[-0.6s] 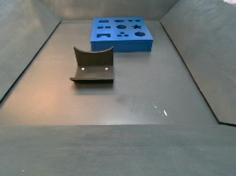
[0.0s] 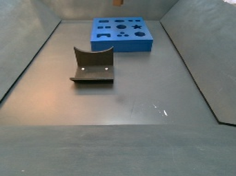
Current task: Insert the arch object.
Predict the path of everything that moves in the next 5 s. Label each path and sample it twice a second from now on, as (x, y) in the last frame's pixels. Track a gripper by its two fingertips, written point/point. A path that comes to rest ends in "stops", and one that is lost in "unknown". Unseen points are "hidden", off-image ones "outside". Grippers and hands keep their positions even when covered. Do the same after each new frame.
brown arch peg: (118, 1) (113, 4) (110, 6) (109, 9) (108, 11) (107, 14) (105, 15) (104, 16) (103, 19) (103, 23) (104, 26)
robot gripper: outside outside outside outside outside (114, 2)/(109, 0) (111, 3)/(107, 1) (109, 6)/(104, 3) (108, 10)/(103, 7) (108, 16)/(103, 13) (109, 20)/(104, 17)

